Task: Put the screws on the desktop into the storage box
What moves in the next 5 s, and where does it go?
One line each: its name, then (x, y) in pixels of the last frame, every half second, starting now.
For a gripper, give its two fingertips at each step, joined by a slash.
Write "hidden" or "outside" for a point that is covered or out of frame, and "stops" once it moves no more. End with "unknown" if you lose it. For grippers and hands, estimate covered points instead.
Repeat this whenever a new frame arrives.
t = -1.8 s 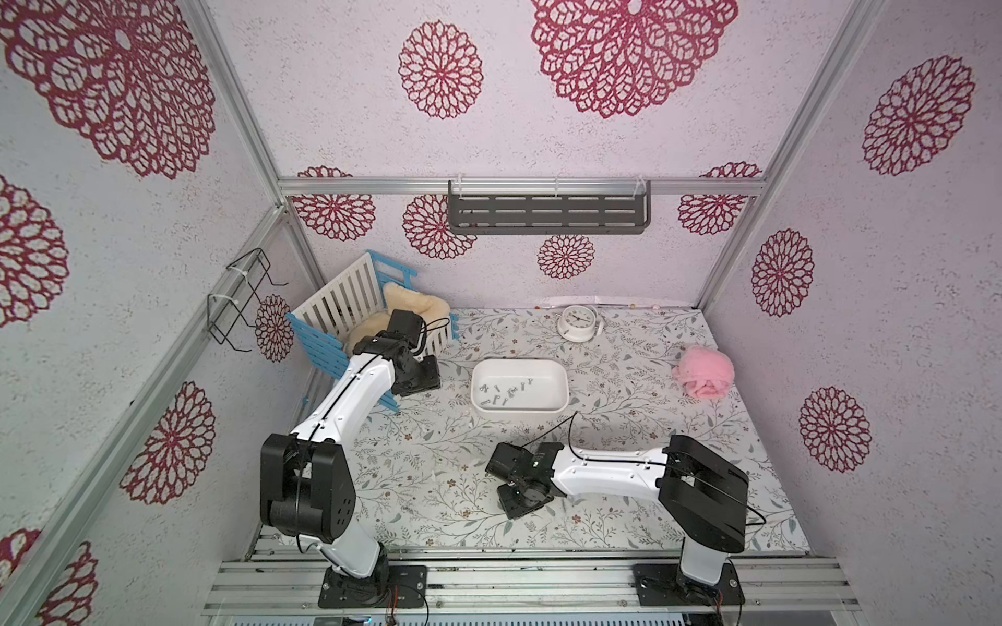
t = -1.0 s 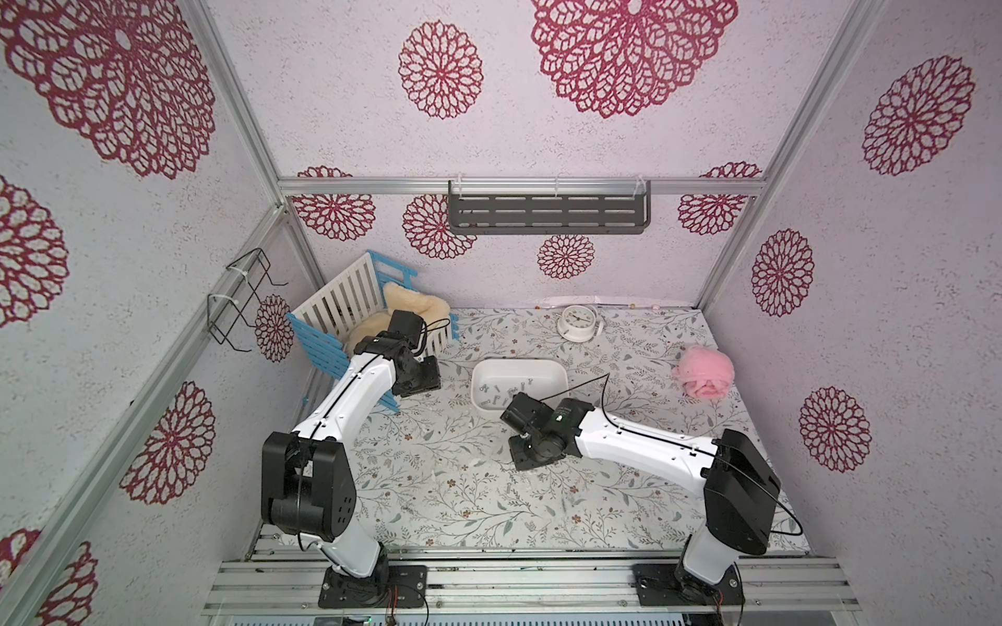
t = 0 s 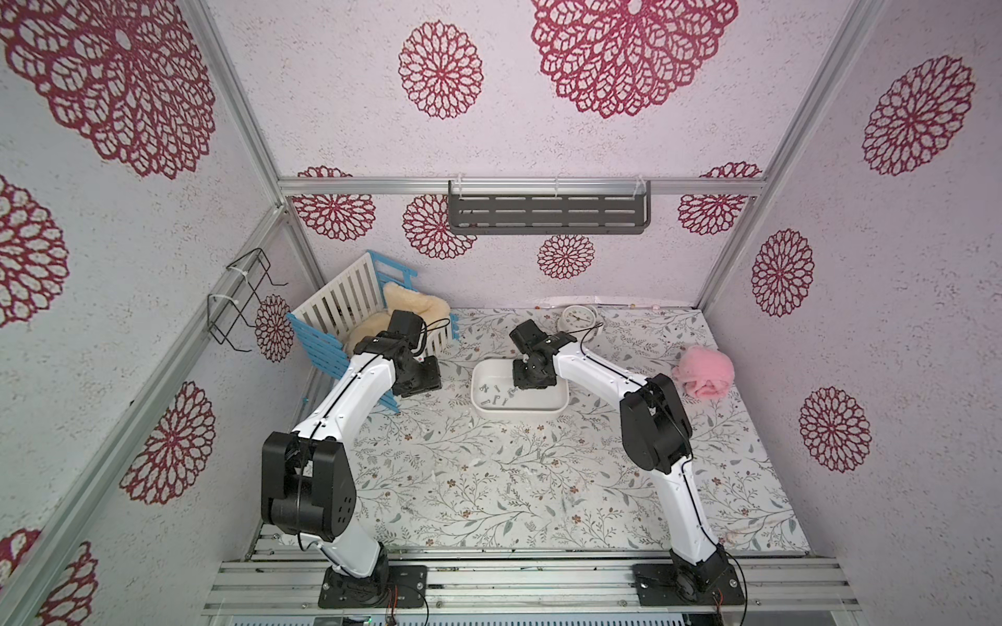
robot's left gripper: (422, 387)/(439, 383) (422, 387)/(439, 383) (426, 388)/(443, 384) (473, 417)/(491, 418) (507, 461)/(525, 463) (506, 484)/(524, 487) (503, 490)/(519, 493) (506, 491)/(516, 493) (507, 491)/(512, 492) (507, 490)/(509, 491) (497, 456)/(499, 457)
robot's right gripper: (523, 381)/(530, 381) (519, 381)/(531, 381) (550, 382)/(564, 384) (586, 415)/(601, 418) stops

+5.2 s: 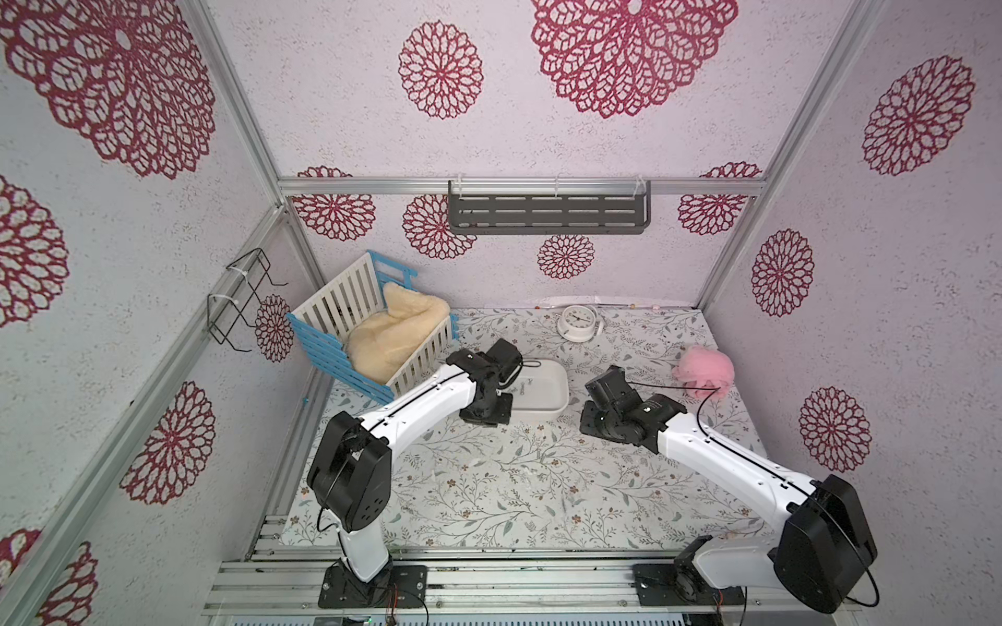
robot's left gripper: (491, 421)/(493, 421) (493, 375)/(495, 375) (492, 388)/(495, 388) (488, 389)/(497, 390) (468, 362)/(485, 362) (424, 392)/(441, 390) stops
robot's right gripper: (584, 420)/(598, 423) (584, 418)/(598, 422) (580, 417)/(594, 421) (574, 421)/(588, 424) (557, 439)/(571, 441) (539, 449)/(553, 451) (535, 454)/(548, 455) stops

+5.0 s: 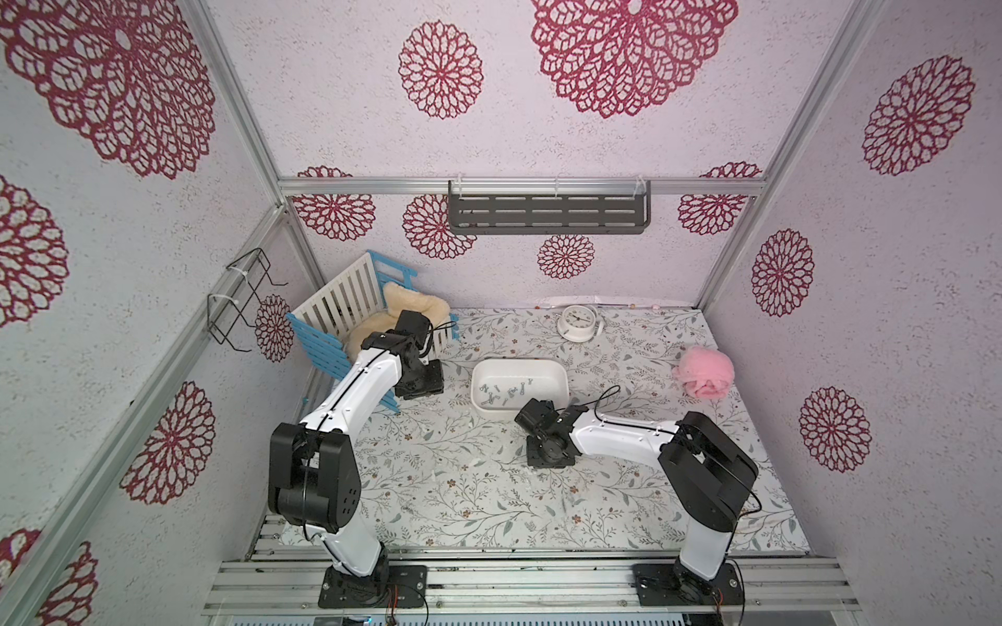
robot's right gripper: (538, 459)/(548, 459) (544, 463)/(553, 463) (545, 462)/(553, 462) (545, 458)/(551, 458) (546, 457)/(547, 457) (551, 455)/(552, 456) (521, 397)/(522, 397) (505, 377)/(506, 377) (503, 387)/(505, 387) (499, 383)/(510, 384) (530, 387)/(544, 389)

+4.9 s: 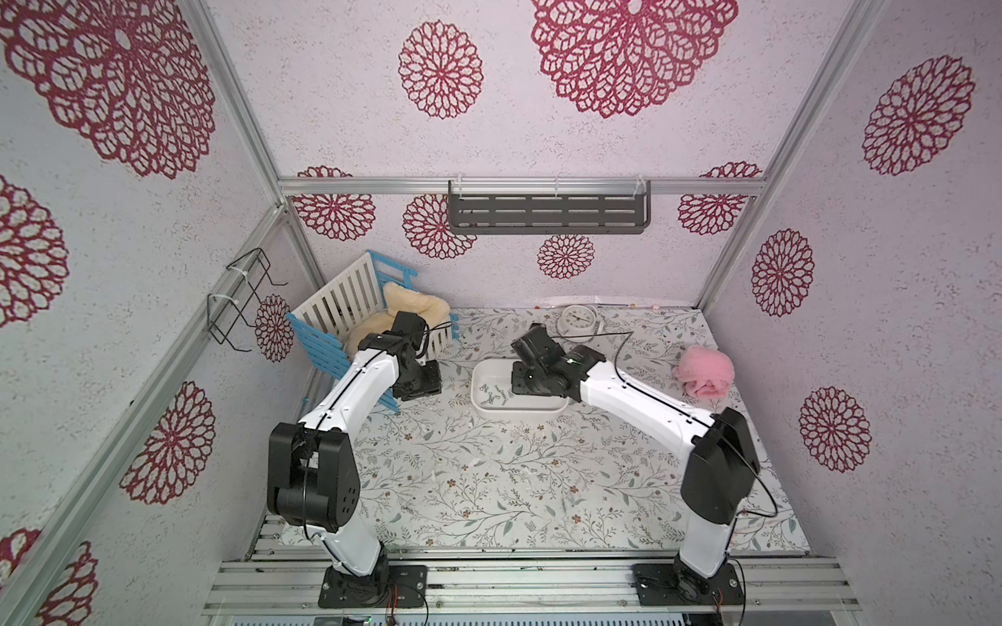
robot's left gripper: (422, 394)/(439, 390) (423, 394)/(440, 390) (443, 403)/(460, 402) (482, 430)/(500, 431) (504, 434)/(524, 432) (526, 447)/(546, 445) (529, 457)/(547, 456) (536, 456)/(547, 455) (539, 457)/(543, 457) (534, 459)/(536, 459) (516, 423)/(518, 423)
robot's right gripper: (518, 380)/(531, 381) (564, 405)/(577, 408) (581, 413)/(595, 418) (603, 410)/(616, 417) (612, 413)/(626, 421) (623, 417)/(637, 427) (632, 418)/(646, 428) (633, 418)/(646, 428) (631, 418)/(645, 429) (630, 417)/(643, 428) (624, 415)/(636, 425)

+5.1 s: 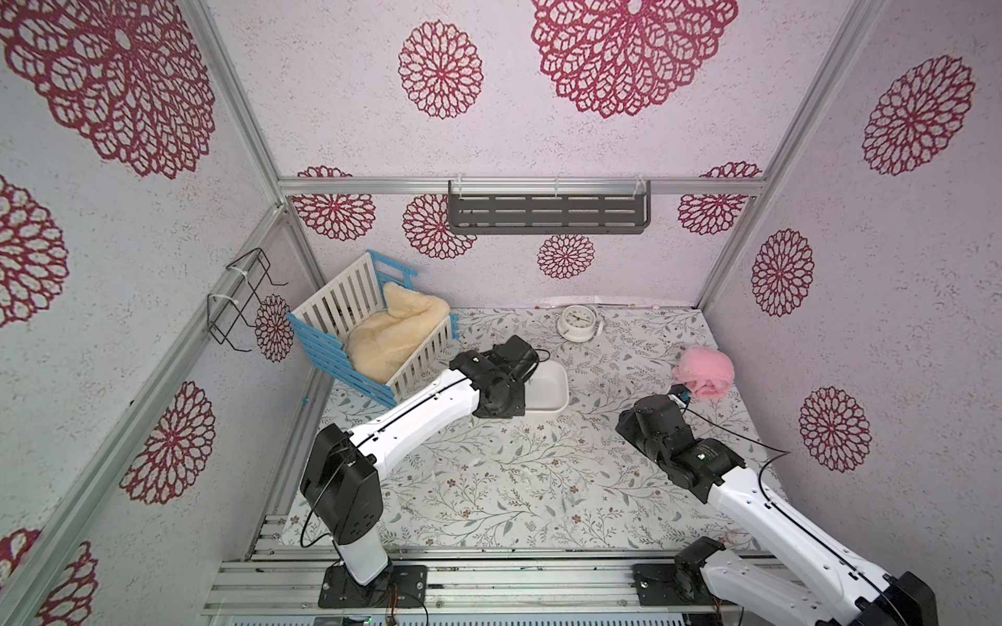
robot's left gripper: (504, 408)/(505, 408) (485, 383)/(486, 383) (488, 395)/(491, 395) (485, 398)/(489, 398) (479, 363)/(493, 363) (432, 390)/(446, 388) (424, 400)/(438, 397) stops
robot's right gripper: (622, 414)/(634, 424) (616, 414)/(628, 424) (611, 418)/(623, 427) (606, 420)/(618, 429) (596, 423)/(609, 431) (576, 432)/(590, 439) (546, 443)/(560, 446) (536, 462)/(550, 459) (532, 475)/(546, 470) stops

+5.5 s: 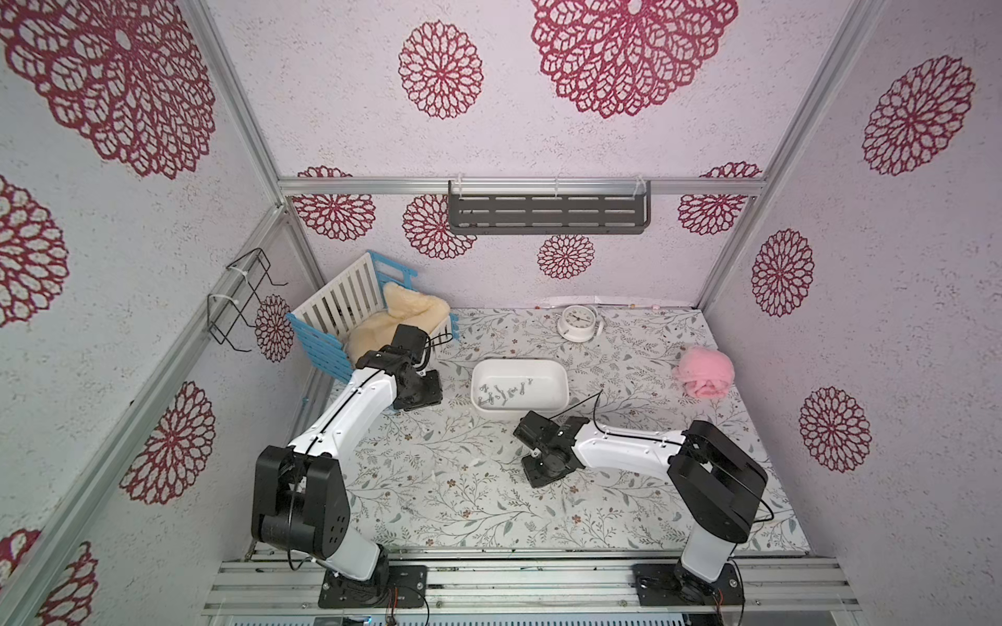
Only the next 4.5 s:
robot's right gripper: (535, 478)/(541, 476) (540, 478)/(545, 477) (540, 480)/(550, 476) (540, 481)/(546, 478) (544, 481)/(547, 480) (535, 457)/(538, 456) (521, 397)/(524, 395) (536, 384)/(539, 384) (542, 391)/(543, 391) (533, 378)/(544, 377)

